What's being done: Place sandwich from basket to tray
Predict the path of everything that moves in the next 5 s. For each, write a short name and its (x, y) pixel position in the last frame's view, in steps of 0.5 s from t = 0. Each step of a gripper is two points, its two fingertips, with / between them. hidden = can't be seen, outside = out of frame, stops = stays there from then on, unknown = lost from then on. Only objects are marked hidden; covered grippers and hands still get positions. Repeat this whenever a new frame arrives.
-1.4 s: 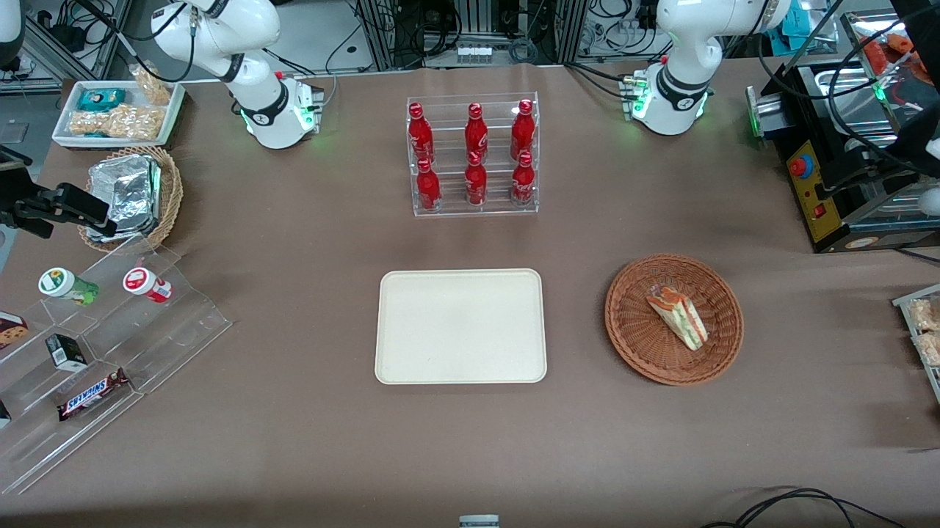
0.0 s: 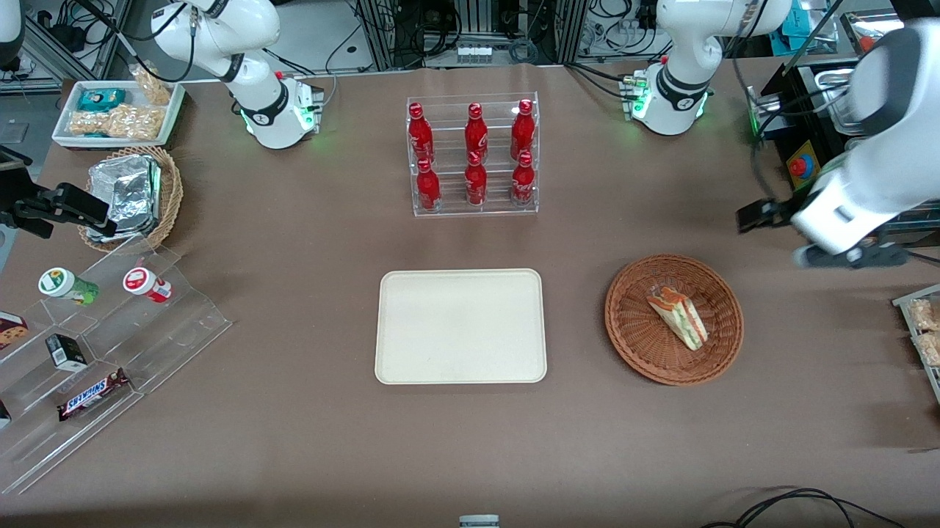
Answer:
wrapped triangular sandwich: (679, 317) (679, 317) (679, 317) (679, 317) (681, 313) (598, 336) (540, 333) (482, 329) (458, 327) stops
gripper: (743, 229)/(797, 228) (690, 287)/(732, 276) (674, 313)/(695, 282) (667, 323)/(682, 299) (681, 305)/(687, 300) (590, 316)/(597, 315) (487, 321)/(493, 320) (456, 312)/(462, 312) (441, 315)/(472, 312) (460, 285)/(507, 275) (563, 283)/(608, 262)

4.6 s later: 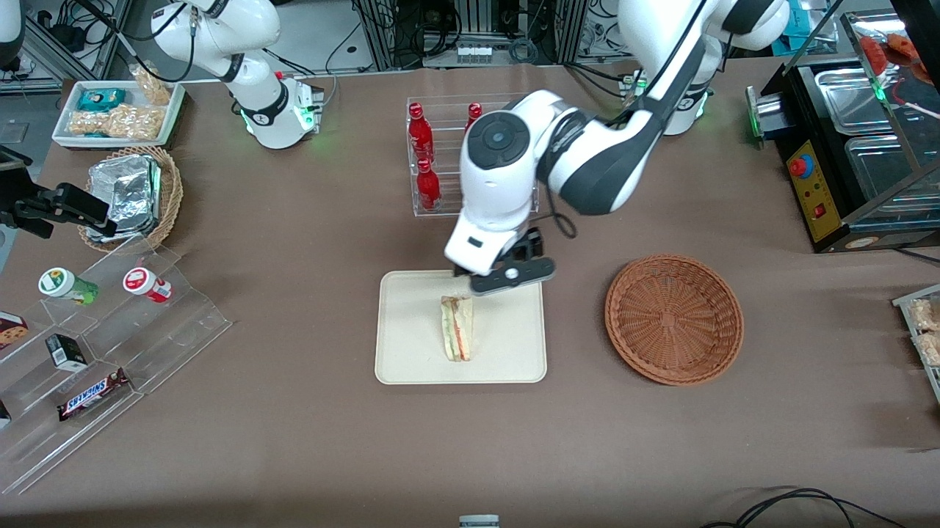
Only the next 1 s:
gripper: (475, 279)/(522, 266) (595, 282)/(640, 262) (713, 235)/(767, 223)

